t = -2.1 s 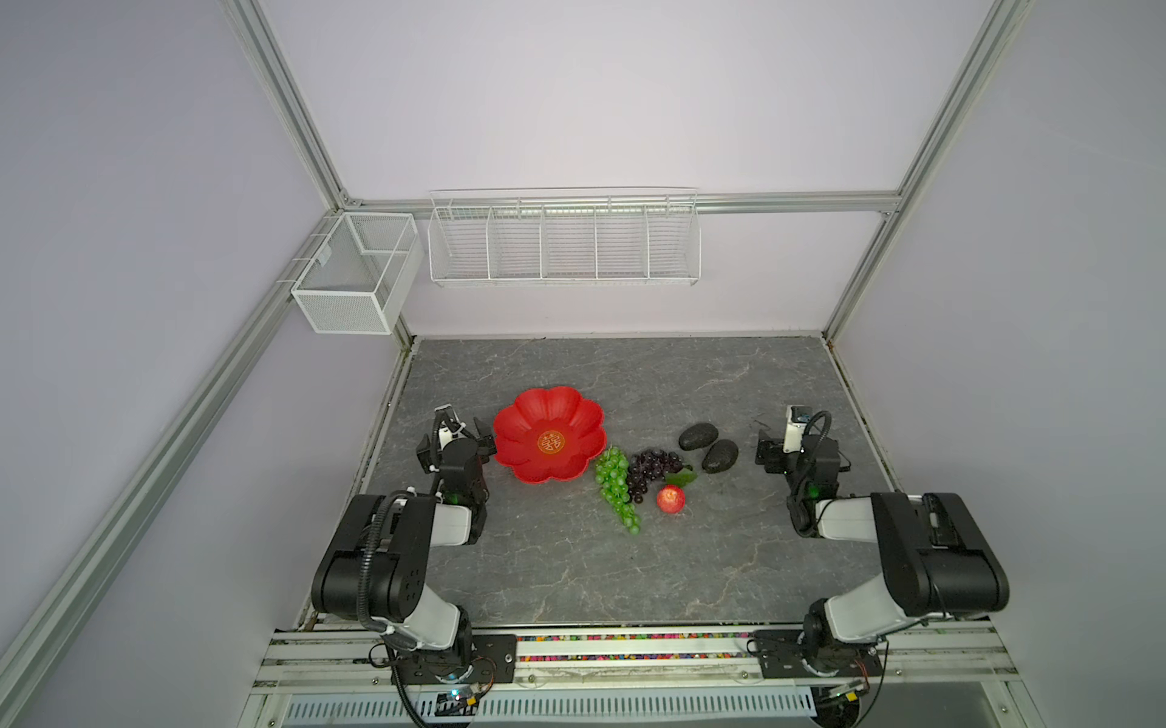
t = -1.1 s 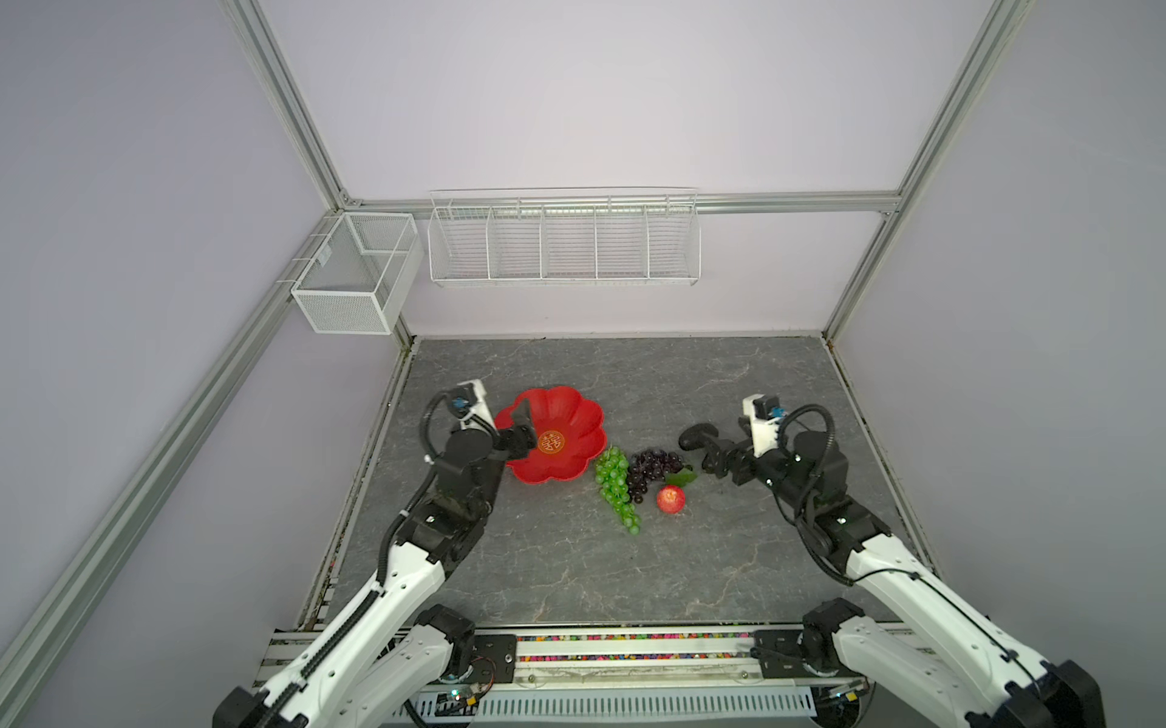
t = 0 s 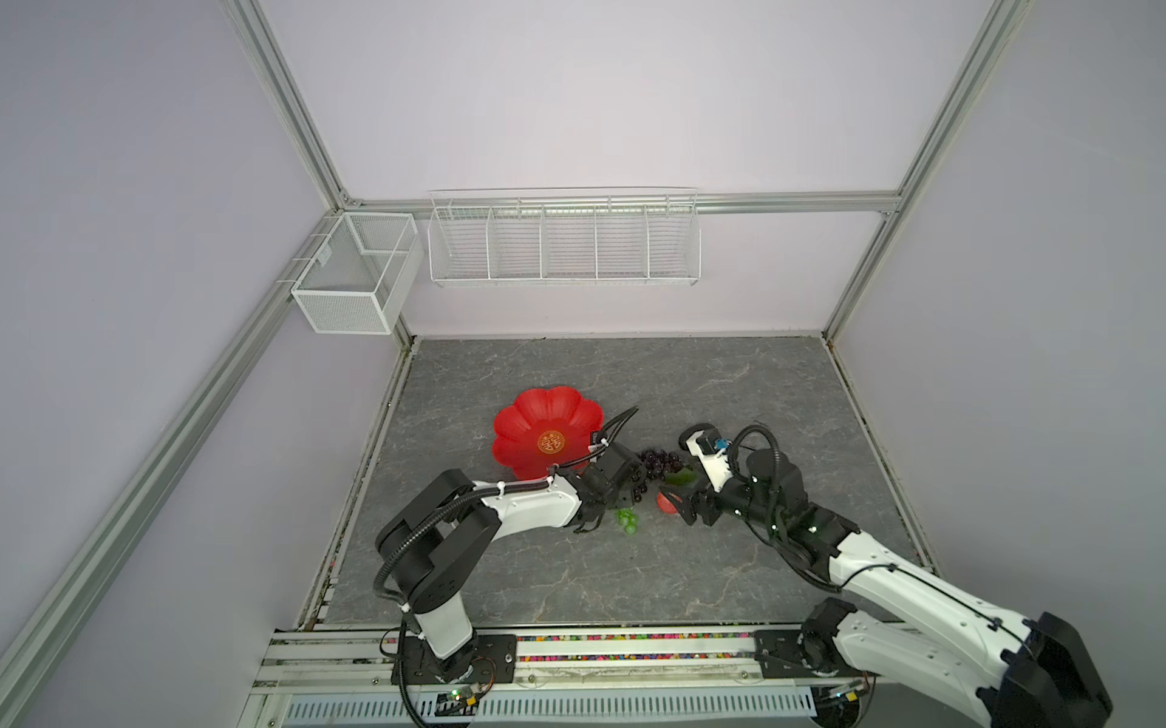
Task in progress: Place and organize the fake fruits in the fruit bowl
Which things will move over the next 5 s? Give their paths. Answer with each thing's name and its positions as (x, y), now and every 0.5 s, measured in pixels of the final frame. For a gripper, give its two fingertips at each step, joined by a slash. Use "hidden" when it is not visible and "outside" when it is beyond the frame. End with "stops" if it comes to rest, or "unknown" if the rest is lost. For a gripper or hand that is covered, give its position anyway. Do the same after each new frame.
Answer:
green grape bunch: (616, 486) (610, 493) (586, 468) (562, 443) (539, 446) stops
robot's left gripper: (601, 489)/(627, 486) (601, 491)/(610, 490) (608, 486)/(615, 486) (570, 427)/(576, 426) (536, 434)/(540, 433) (520, 424)/(549, 423) (592, 448)/(619, 462) (626, 455)/(650, 473) (630, 460)/(653, 477) (649, 465)/(654, 469) (645, 445)/(648, 447)
robot's right gripper: (660, 488)/(687, 462) (661, 488)/(688, 462) (664, 488)/(692, 462) (663, 485)/(691, 460) (662, 488)/(688, 461) (664, 486)/(691, 460) (685, 468)/(715, 451) (693, 466)/(724, 453) stops

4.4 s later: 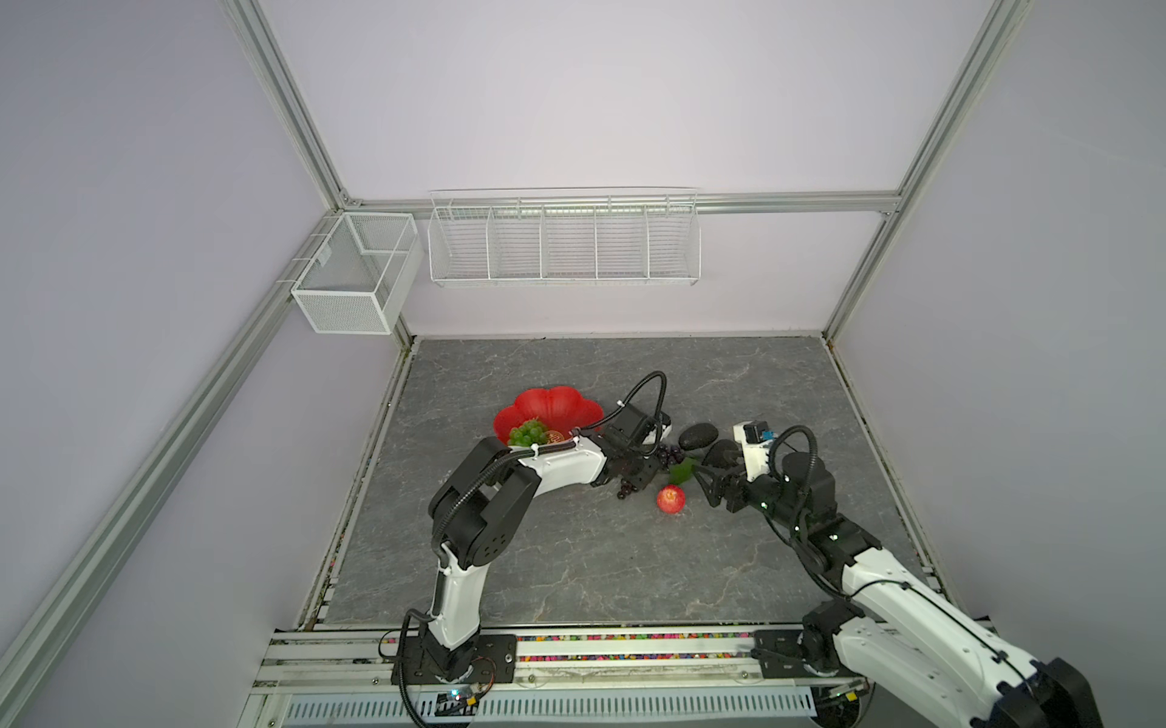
purple grape bunch: (652, 468) (654, 453) (597, 440) (563, 437) stops
red apple: (670, 499) (670, 499) (670, 499) (670, 499) (670, 499) (670, 499) (670, 499) (698, 488) (718, 511) (752, 521) (751, 519)
robot's left gripper: (646, 463)/(655, 470) (646, 449)/(649, 451) (586, 407)/(589, 407) (555, 424)/(560, 424) (536, 414)/(562, 415) (569, 430)/(596, 434) (635, 483)/(662, 494) (654, 488)/(682, 501) (678, 486)/(713, 503) (703, 498)/(739, 519) (658, 478)/(700, 499)
robot's right gripper: (693, 467)/(723, 454) (694, 466)/(725, 453) (680, 476)/(705, 459) (674, 480)/(697, 461) (675, 480)/(697, 460) (679, 477)/(704, 460) (695, 489)/(723, 474) (696, 489)/(725, 475) (747, 475)/(785, 479) (750, 478)/(787, 484) (737, 511)/(774, 526)

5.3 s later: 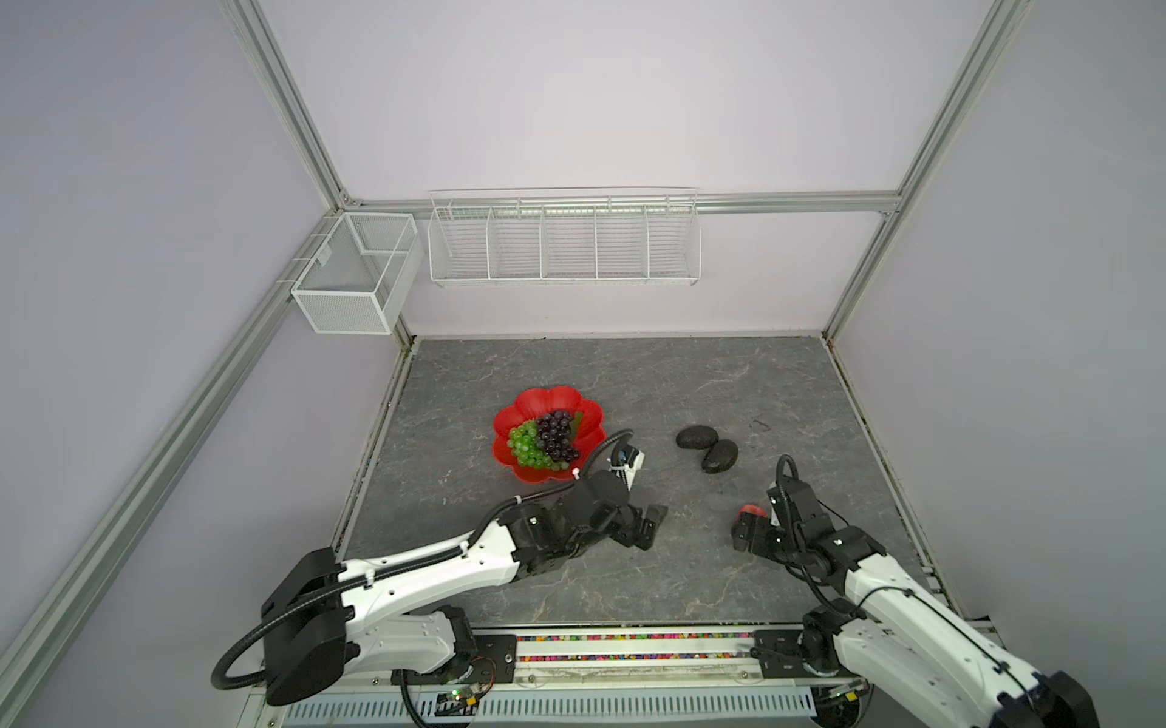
red apple: (751, 519) hidden hidden (598, 433) (588, 433) stops
dark avocado: (720, 455) (720, 455) (720, 455) hidden (720, 455) hidden hidden (720, 455) (720, 455) (720, 455) (691, 451)
robot's left gripper: (618, 487)/(664, 510) (586, 489)/(631, 511) (573, 485)/(619, 506) (513, 471)/(562, 474) (510, 469)/(558, 471) (519, 473)/(566, 477) (558, 476)/(598, 489) (558, 470)/(596, 492) (555, 470)/(594, 491) (552, 469)/(591, 490) (544, 466)/(586, 487)
robot's right gripper: (734, 530)/(777, 543) (734, 517)/(769, 526) (733, 515)/(756, 519) (610, 440)/(630, 436) (568, 433)/(588, 429) (571, 432)/(600, 424) (684, 449)/(730, 448) (709, 457)/(751, 461) (709, 458)/(740, 462) stops

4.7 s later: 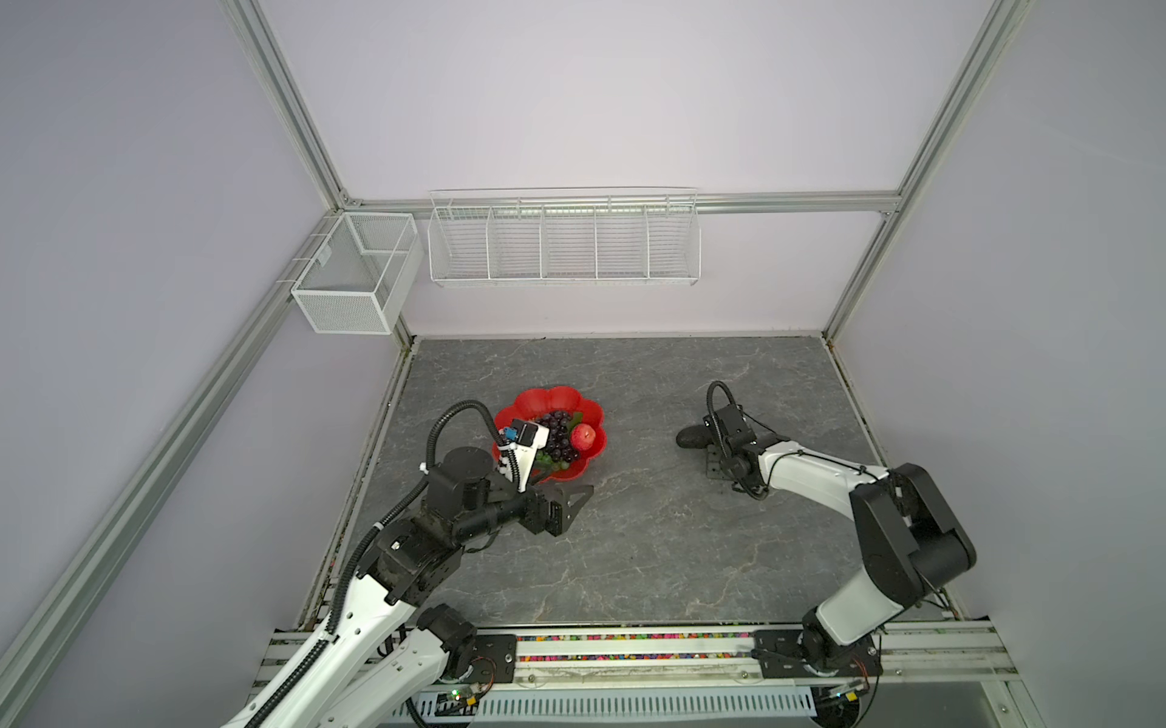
dark avocado: (720, 455) (672, 448) (559, 450) stops
dark avocado: (698, 437) hidden (698, 437) (698, 437) (698, 437) (698, 437) (698, 437) (698, 440) (698, 442) (682, 442) (615, 434)
robot's left gripper: (551, 468)/(590, 490) (528, 468)/(574, 482) (491, 471)/(542, 482) (484, 472)/(536, 482) (487, 473)/(538, 484) (495, 475)/(545, 487) (497, 476)/(546, 490) (497, 476)/(546, 490) (498, 476)/(547, 490) (498, 476)/(547, 490) (470, 474)/(524, 479)
robot's right gripper: (716, 463)/(739, 465) (662, 450)/(686, 446) (549, 454)/(568, 445) (550, 458)/(577, 444) (550, 455)/(586, 435) (613, 414)/(653, 411) (678, 419)/(716, 436) (691, 425)/(726, 445) (693, 440)/(710, 450) (678, 435)/(697, 442) (606, 427)/(626, 426)

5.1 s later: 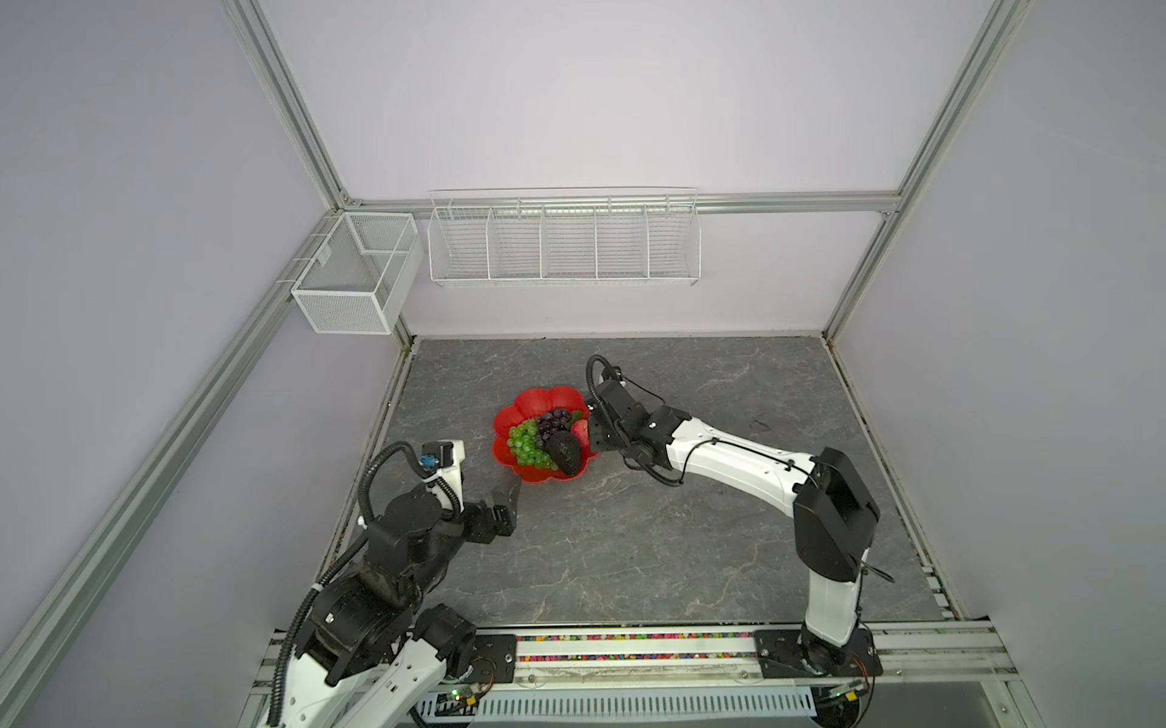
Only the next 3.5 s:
dark avocado: (605, 433) (547, 444) (538, 454) (530, 463) stops
robot's left gripper: (463, 475)/(518, 478) (432, 480)/(489, 474) (433, 480)/(491, 474) (436, 481)/(493, 475) (436, 480)/(494, 476) (454, 462)/(510, 452) (398, 502)/(446, 475) (425, 461)/(471, 445)
robot's right gripper: (593, 425)/(613, 423) (528, 443)/(547, 436) (518, 454)/(538, 446) (514, 443)/(540, 433) (539, 414)/(570, 403) (745, 433)/(795, 433) (787, 471)/(831, 481) (760, 438)/(801, 439)

